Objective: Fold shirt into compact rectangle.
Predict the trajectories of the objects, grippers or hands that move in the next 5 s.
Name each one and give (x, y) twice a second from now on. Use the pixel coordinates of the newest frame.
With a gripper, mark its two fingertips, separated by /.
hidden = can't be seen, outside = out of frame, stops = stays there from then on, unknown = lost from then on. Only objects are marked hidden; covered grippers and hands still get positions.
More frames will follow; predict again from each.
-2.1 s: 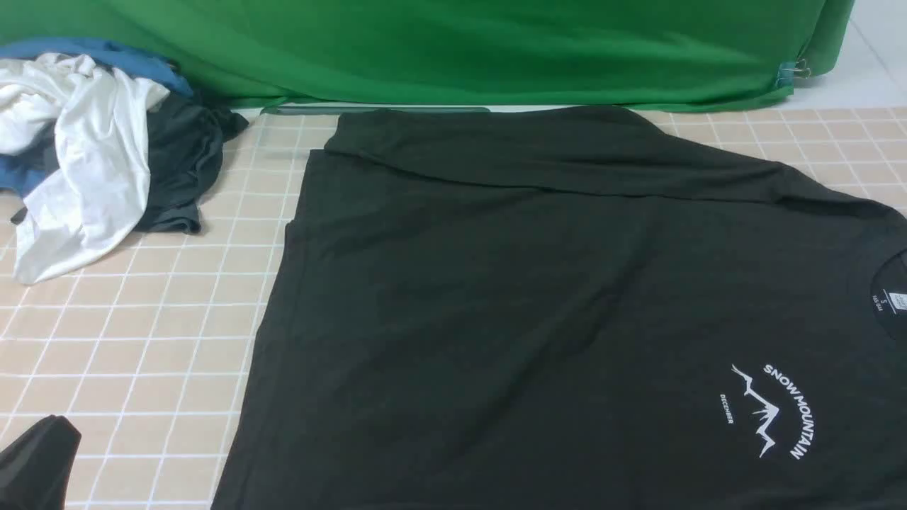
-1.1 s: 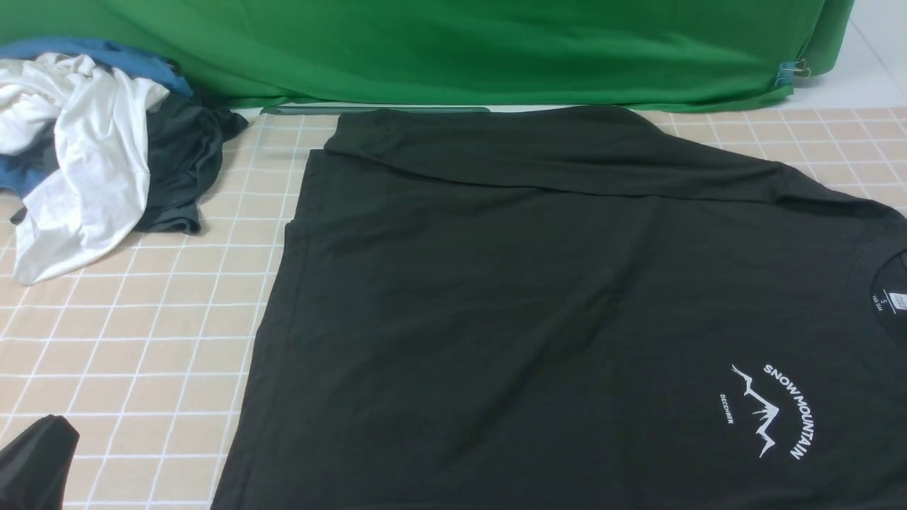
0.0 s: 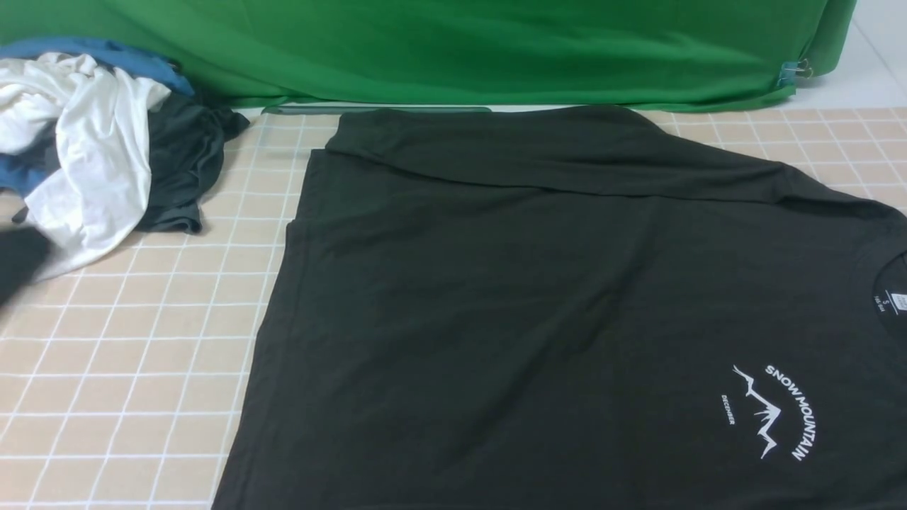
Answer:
black long-sleeve shirt: (581, 333) (581, 333) (581, 333) (581, 333) (581, 333) (580, 332) (576, 326) (571, 318) (567, 312) stops
robot's left gripper: (29, 248)/(30, 247) (239, 485)/(240, 484) outside outside outside (304, 421)/(308, 421) (280, 272)/(284, 272) (288, 220)/(291, 221) (304, 205)/(311, 206) (321, 243)/(345, 241) (594, 464)/(601, 465)
robot's right gripper: outside outside (879, 293)/(888, 290) (876, 295)/(887, 291) (876, 294)/(887, 290) (875, 294)/(888, 290) (874, 294)/(889, 289) (873, 294)/(890, 289) (873, 293)/(890, 287) (896, 303)/outside outside

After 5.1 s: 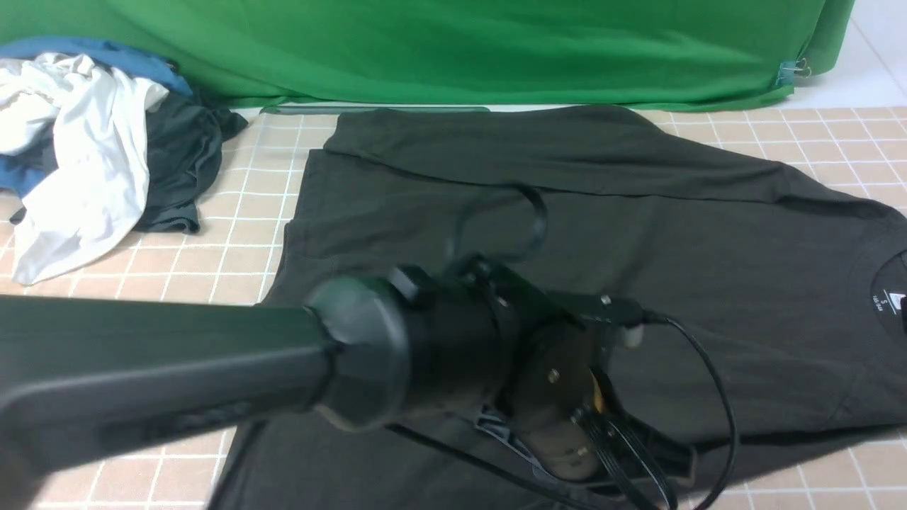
robot's left gripper: (605, 480)/(623, 485) (611, 463)/(665, 477) (651, 501)/(654, 502) outside outside outside (695, 509)/outside outside outside (593, 459)/(616, 463) (330, 142)/(332, 142)

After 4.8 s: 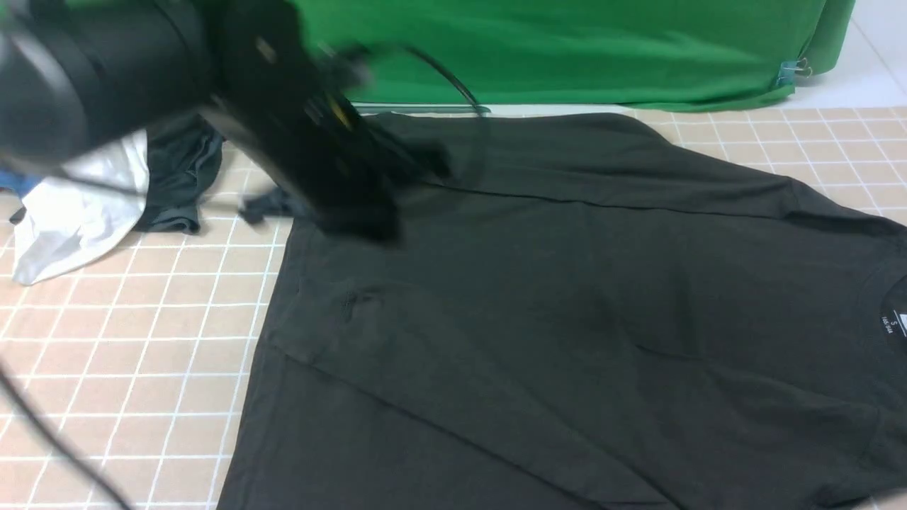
robot's left gripper: (396, 238)/(397, 237) (315, 106)/(331, 102) (320, 118)/(357, 112) (337, 139)/(360, 136) (352, 138)/(354, 137) (336, 108)/(339, 107) (328, 120)/(331, 120) (311, 190)/(314, 190) (287, 211)/(291, 211) (283, 282)/(296, 282) (271, 269)/(307, 270)

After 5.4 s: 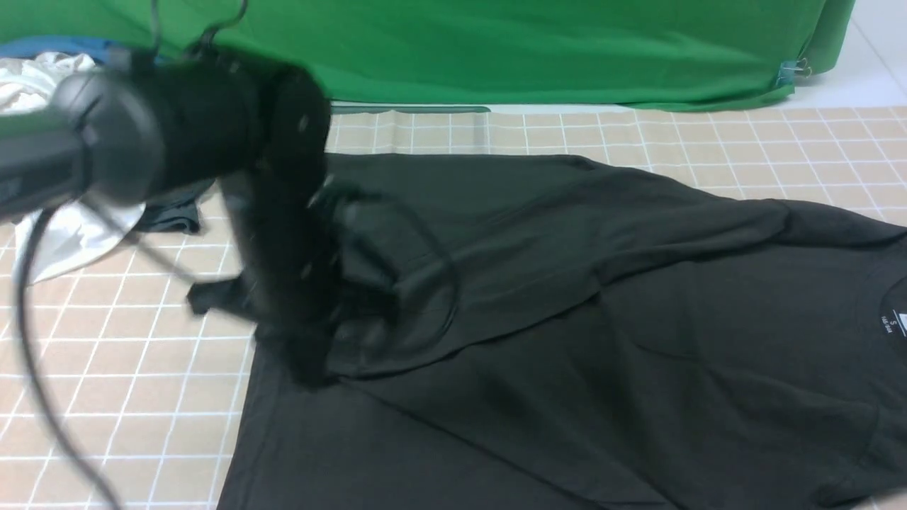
black long-sleeve shirt: (571, 343) (571, 343) (571, 343) (571, 343) (558, 351) (550, 356) (550, 356) (551, 354) (552, 335) (548, 300) (547, 292)
robot's left gripper: (314, 373)/(316, 373) outside outside outside outside outside outside outside (156, 435)/(161, 434) (203, 255)/(207, 253) (240, 247)/(244, 245)
robot's right gripper: outside outside outside outside (821, 447)/(852, 441) outside outside outside (799, 469)/(805, 466) (794, 315)/(800, 314) (729, 271)/(777, 260)

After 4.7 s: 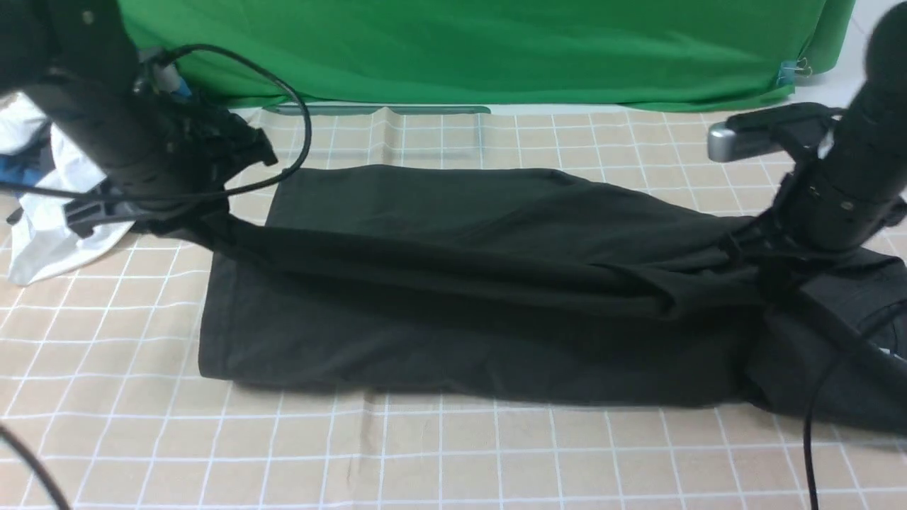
black long-sleeve shirt: (547, 295) (547, 292) (547, 292) (547, 286) (547, 281) (546, 282) (546, 279) (546, 271) (546, 253) (549, 247) (552, 257)
robot's left gripper: (219, 239)/(223, 238) (240, 255)/(244, 253) (242, 255)/(246, 254) (237, 215)/(241, 214) (246, 183)/(250, 182) (249, 190)/(252, 188) (243, 187)/(247, 186) (246, 177)/(250, 176) (254, 134)/(257, 132) (272, 145)/(286, 136) (259, 126)/(269, 122)
robot's right gripper: (767, 290)/(773, 288) (688, 297)/(745, 276) (597, 305)/(641, 286) (622, 194)/(626, 193) (621, 221)/(646, 213) (596, 296)/(632, 284) (609, 239)/(613, 238) (620, 174)/(624, 173) (617, 138)/(621, 137) (590, 145)/(611, 139) (709, 76)/(713, 74)

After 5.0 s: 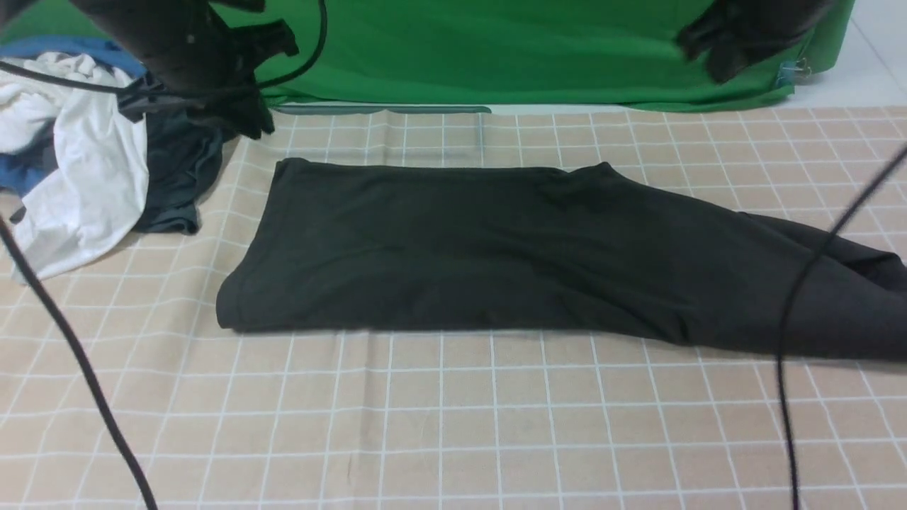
robot's left gripper: (260, 131)/(266, 129) (333, 281)/(334, 281) (345, 312)/(347, 312) stops
robot's right gripper: (725, 71)/(729, 70) (866, 204)/(880, 203) (793, 243)/(818, 243) (756, 258)/(796, 255) (760, 270)/(764, 270) (783, 216)/(786, 215) (724, 262)/(756, 260) (747, 236)/(752, 235) (781, 193)/(786, 192) (795, 172)/(825, 165) (831, 253)/(876, 249)

